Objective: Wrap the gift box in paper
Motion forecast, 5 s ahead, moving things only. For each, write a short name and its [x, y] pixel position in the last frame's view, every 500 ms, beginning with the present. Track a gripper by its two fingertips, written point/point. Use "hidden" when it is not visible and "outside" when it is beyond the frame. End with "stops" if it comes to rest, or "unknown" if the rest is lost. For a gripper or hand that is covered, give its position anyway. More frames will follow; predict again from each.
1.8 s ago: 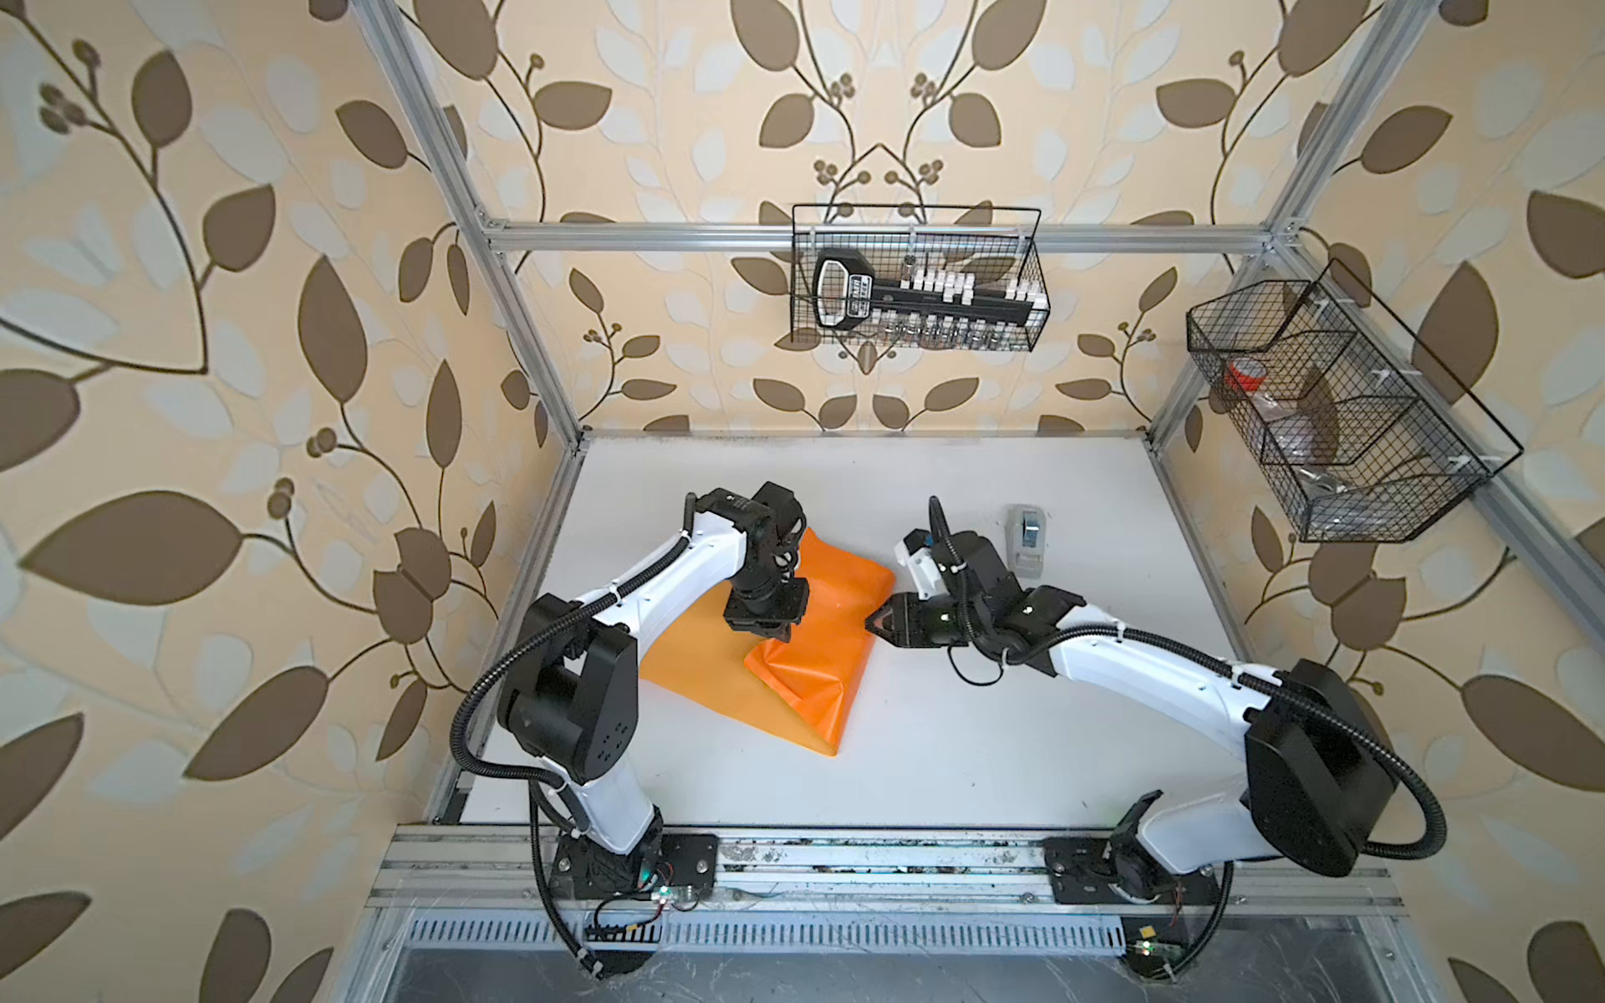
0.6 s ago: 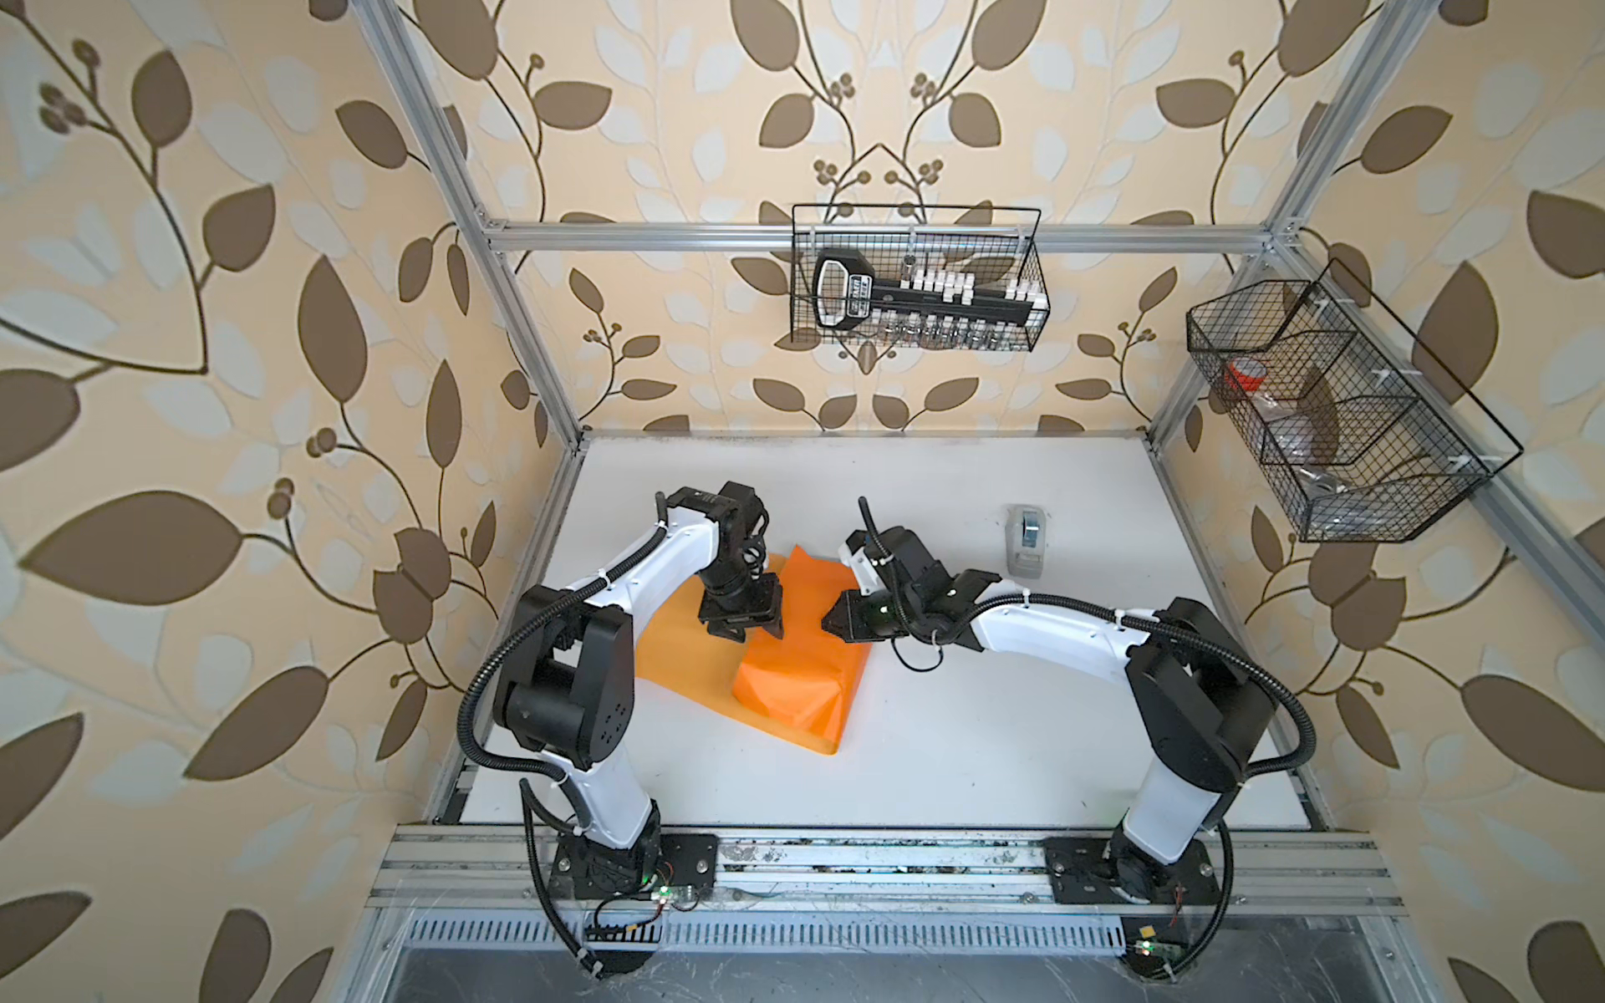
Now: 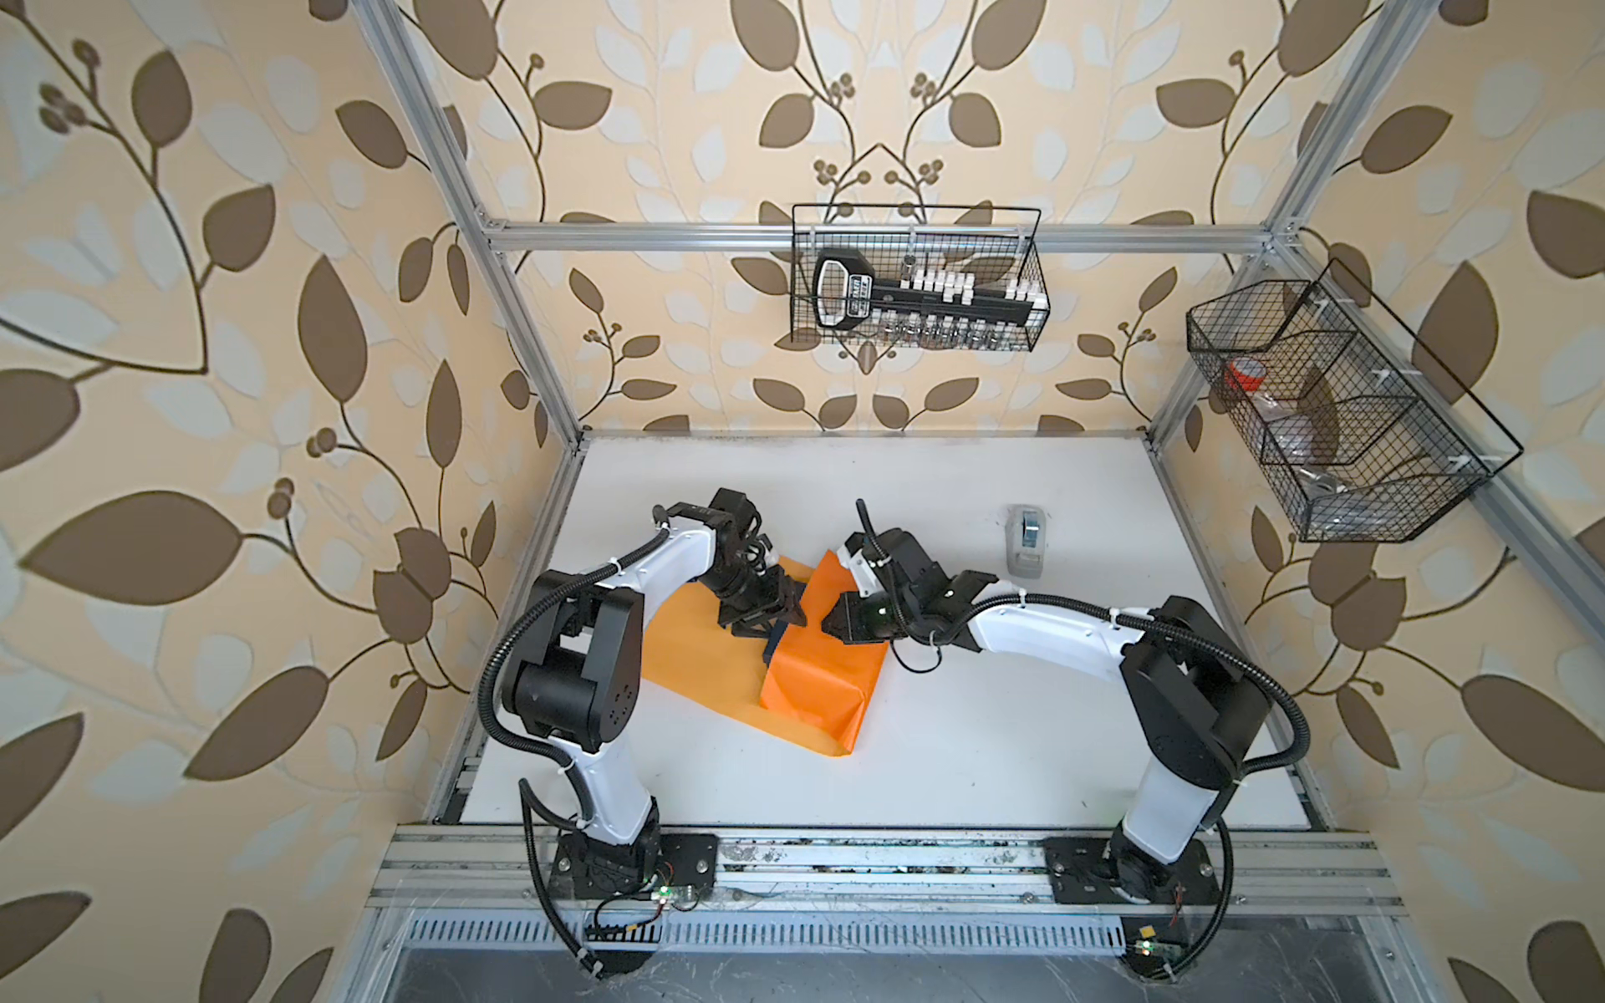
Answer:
orange wrapping paper: [772, 652] [827, 664] [860, 672] stops
dark blue gift box: [818, 649] [883, 657] [923, 662] [917, 659] hidden hidden hidden hidden hidden hidden hidden
left gripper: [775, 637]/[805, 622] [842, 654]/[860, 642] [883, 664]/[893, 654] [860, 663]/[882, 651] [839, 657]/[871, 642] [844, 647]/[869, 634] [860, 640]/[870, 635] [859, 644]/[869, 638] [845, 651]/[860, 641] [812, 662]/[841, 644] [730, 698]/[776, 660]
right gripper: [820, 624]/[825, 632] [900, 624]/[905, 632] [943, 626]/[948, 633] [920, 637]/[925, 645] [899, 642]/[904, 649] [890, 639]/[895, 647] [900, 629]/[905, 637] [911, 618]/[916, 626] [902, 628]/[907, 636] [892, 638]/[897, 645] [890, 637]/[895, 644]

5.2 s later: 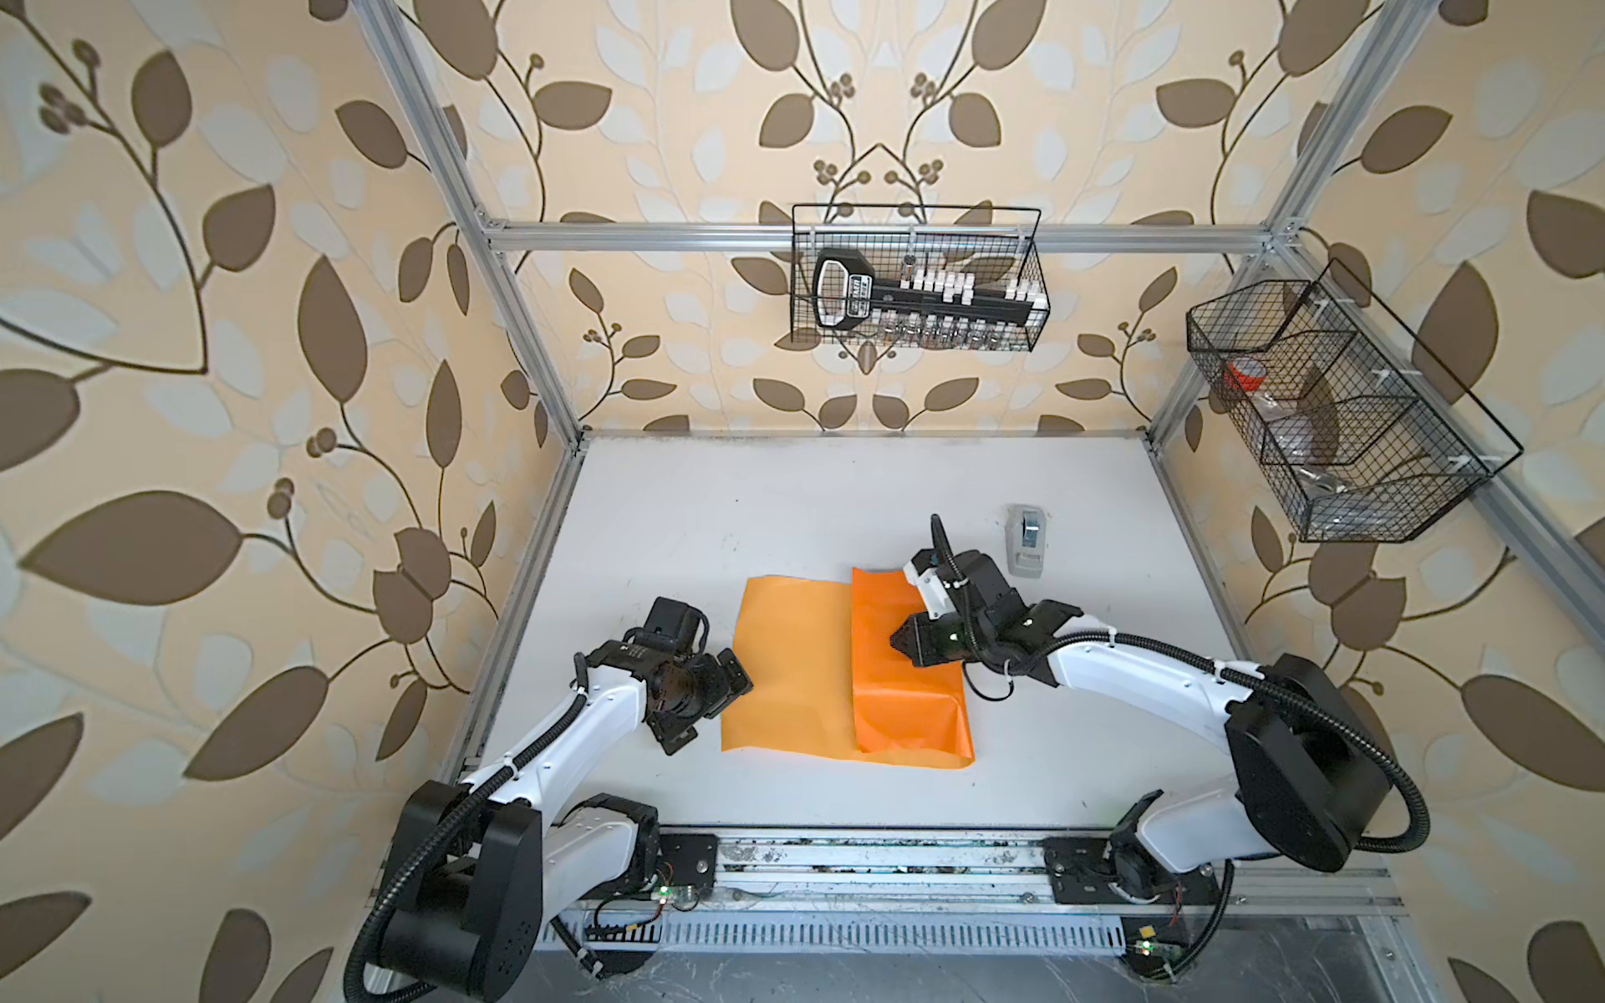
left gripper: [700, 732]/[750, 687] [750, 705]/[800, 654] [743, 678]/[793, 637] [762, 668]/[775, 656] [815, 643]/[822, 636] stops
right gripper: [890, 637]/[895, 644] [890, 637]/[895, 644] [890, 637]/[895, 644] [890, 637]/[895, 644] [886, 637]/[891, 644] [882, 636]/[887, 644] [879, 635]/[884, 643] [874, 634]/[879, 642] [862, 633]/[867, 640] stops

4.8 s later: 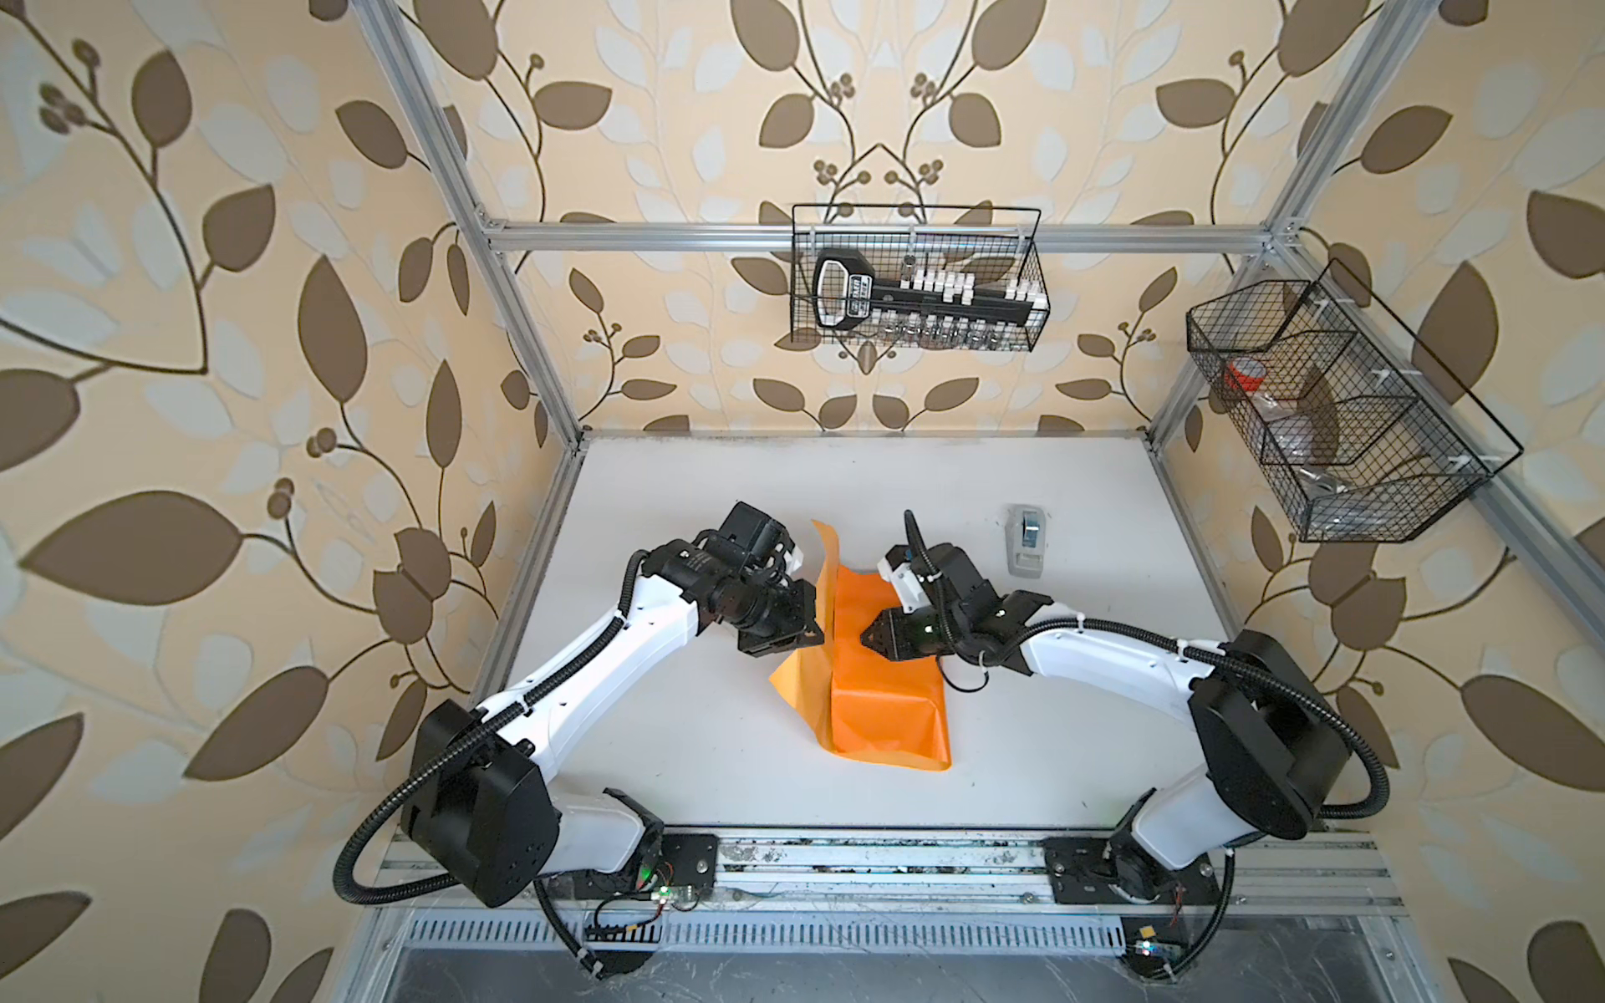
orange wrapping paper: [865, 657] [858, 659] [850, 661] [838, 664] [828, 668] stops
left gripper: [818, 644]/[825, 637] [802, 654]/[811, 646] [787, 664]/[796, 654] [775, 655]/[784, 641] [784, 660]/[804, 640] [815, 702]/[846, 683] [837, 703]/[851, 693] [839, 698]/[845, 693] [835, 696]/[840, 691] stops

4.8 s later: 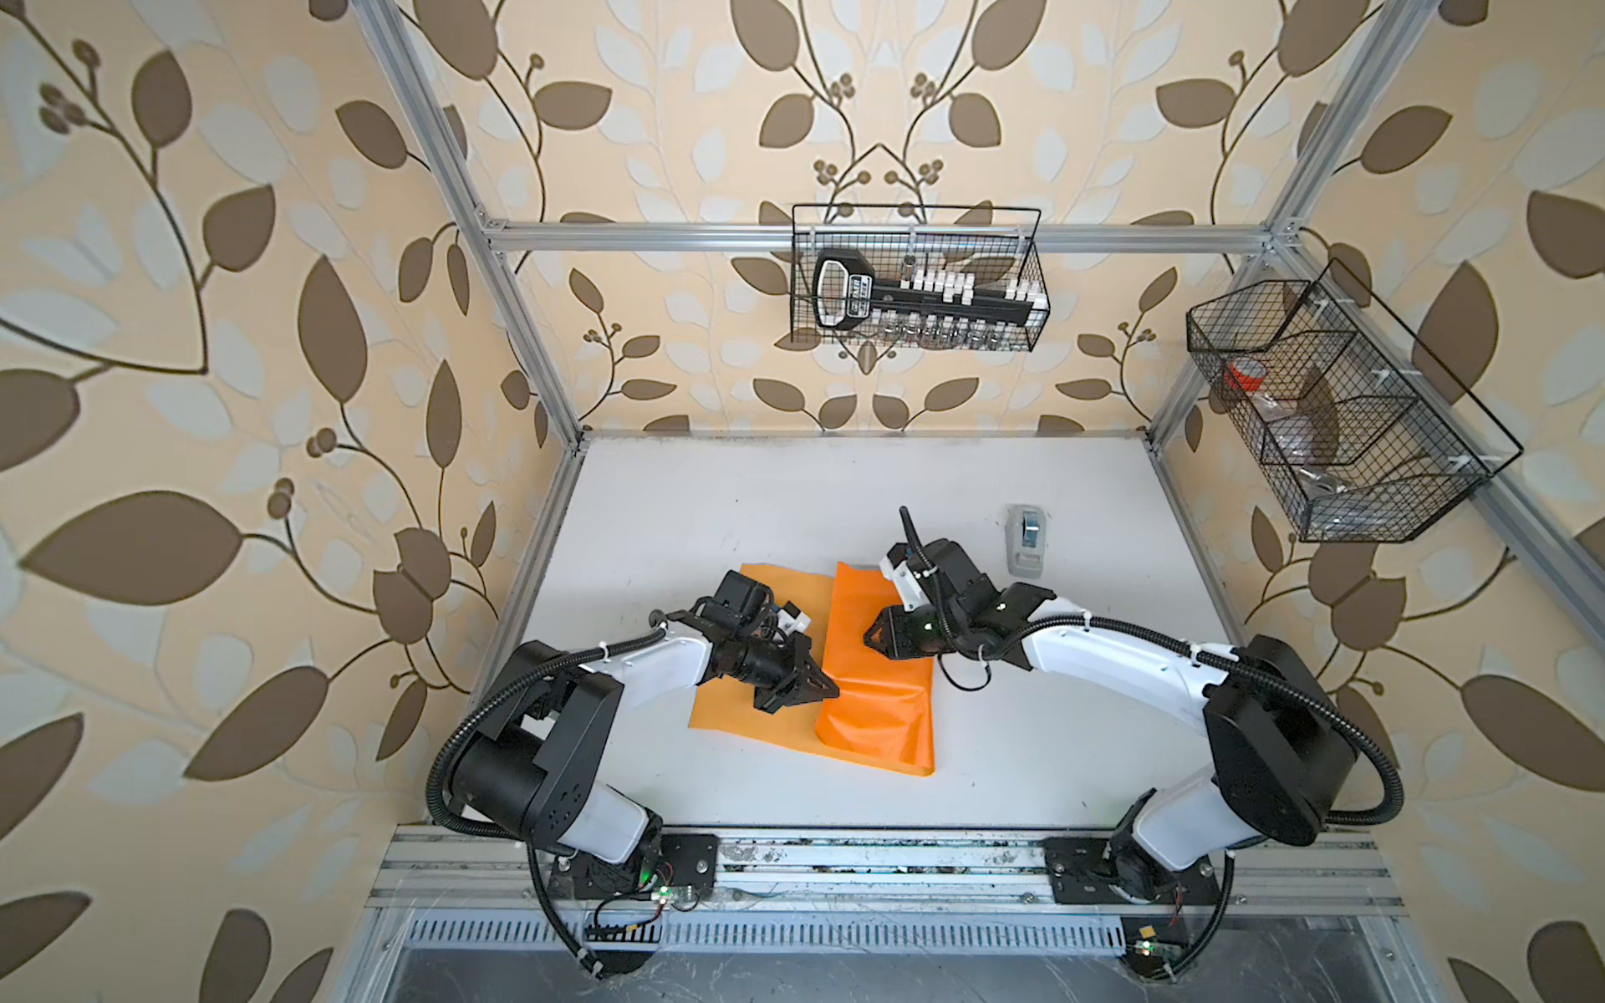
orange wrapping paper: [820, 667] [819, 667] [818, 667] [818, 667] [825, 667] [827, 666] [829, 665] [836, 663] [850, 659] stops
left gripper: [835, 697]/[840, 692] [810, 692]/[829, 674] [776, 693]/[809, 662] [704, 722]/[752, 676] [717, 700]/[767, 647] [727, 679]/[759, 646] [736, 658]/[751, 645] [763, 643]/[768, 637] [807, 632]/[815, 624] [830, 634]/[838, 629] [805, 642]/[812, 634]

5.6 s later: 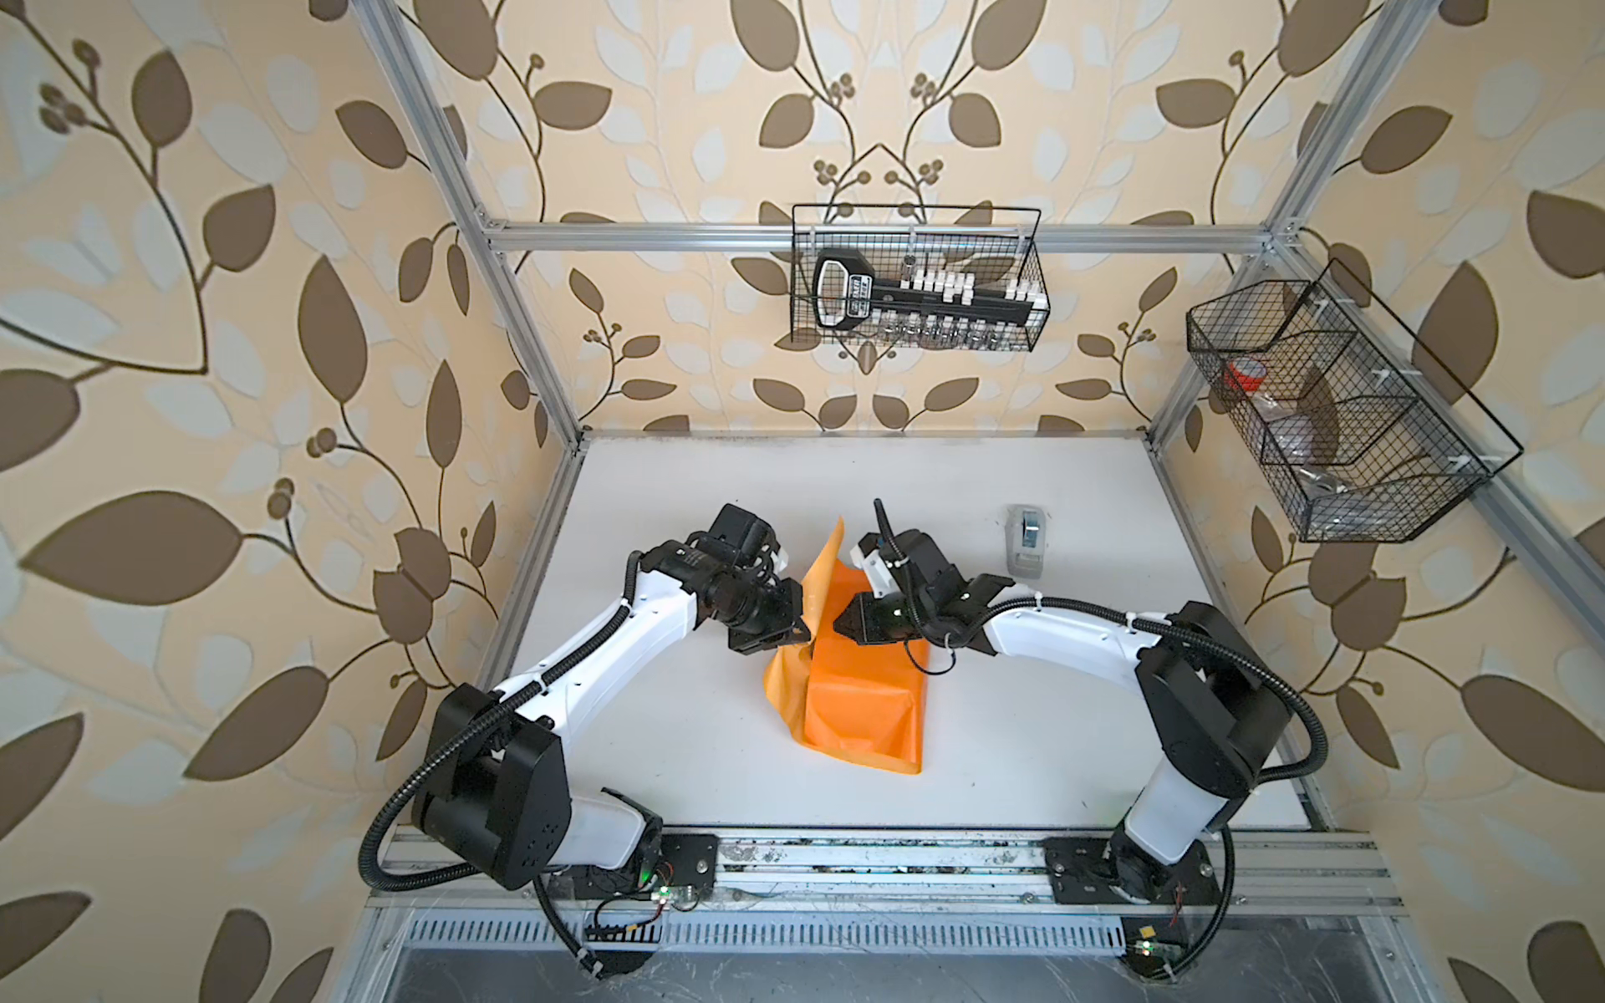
orange wrapping paper: [848, 659] [848, 657] [848, 654] [851, 659] [855, 664] [860, 667] [866, 668] [873, 670] stops
left gripper: [805, 642]/[812, 634] [805, 639]/[812, 632] [807, 637]/[815, 629] [808, 642]/[816, 635] [809, 647]/[817, 641] [819, 653]/[827, 648] [842, 663]/[850, 656] [865, 672]/[873, 664] [871, 671]/[878, 663] [877, 670]/[884, 662] [884, 671]/[898, 662]
right gripper: [833, 622]/[838, 629] [823, 619]/[828, 627] [820, 619]/[825, 627] [825, 620]/[830, 628] [830, 621]/[835, 629] [839, 621]/[843, 631] [853, 617]/[857, 635] [868, 614]/[870, 639] [886, 627]/[890, 644] [904, 639]/[909, 649] [911, 638]/[916, 649]

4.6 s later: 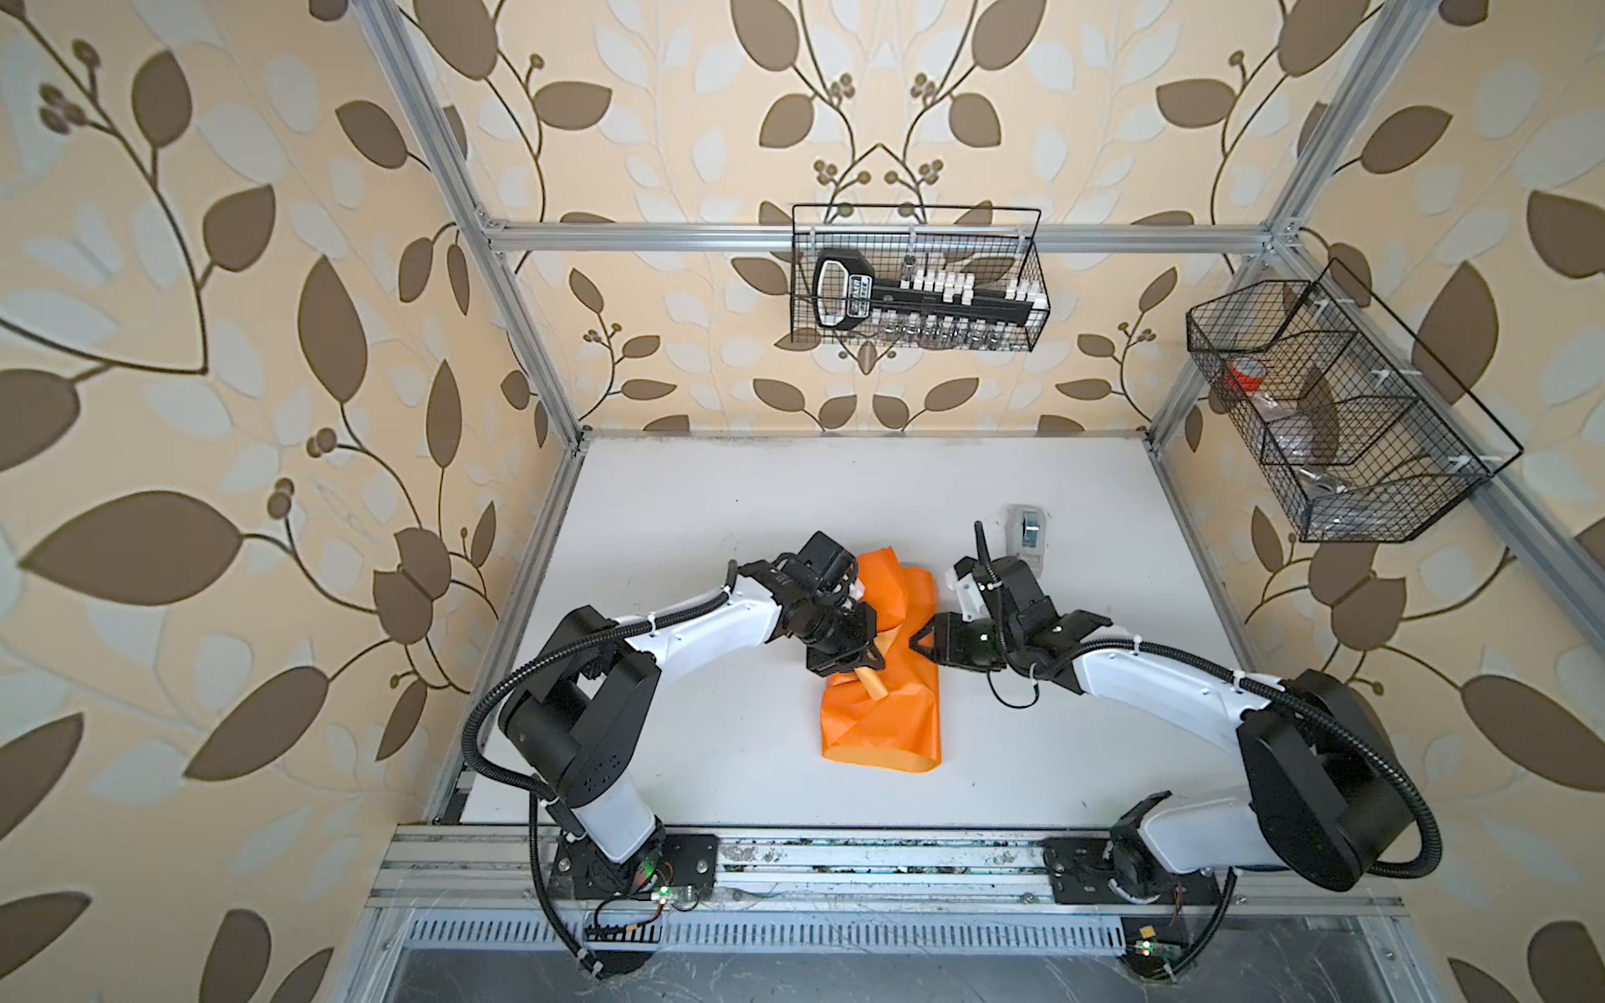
left gripper: [878, 670]/[885, 662] [885, 671]/[901, 662] [892, 673]/[918, 662] [899, 674]/[931, 662] [905, 673]/[936, 662] [886, 663]/[918, 654] [850, 648]/[886, 640] [831, 652]/[865, 646] [836, 663]/[865, 657] [858, 666]/[883, 659] [870, 667]/[893, 659]
right gripper: [908, 642]/[913, 649] [911, 637]/[916, 649] [915, 631]/[920, 648] [918, 627]/[924, 646] [920, 625]/[927, 643] [911, 630]/[917, 644] [894, 638]/[900, 648] [885, 646]/[890, 653] [898, 642]/[903, 649] [935, 622]/[940, 630] [1008, 545]/[1013, 553]

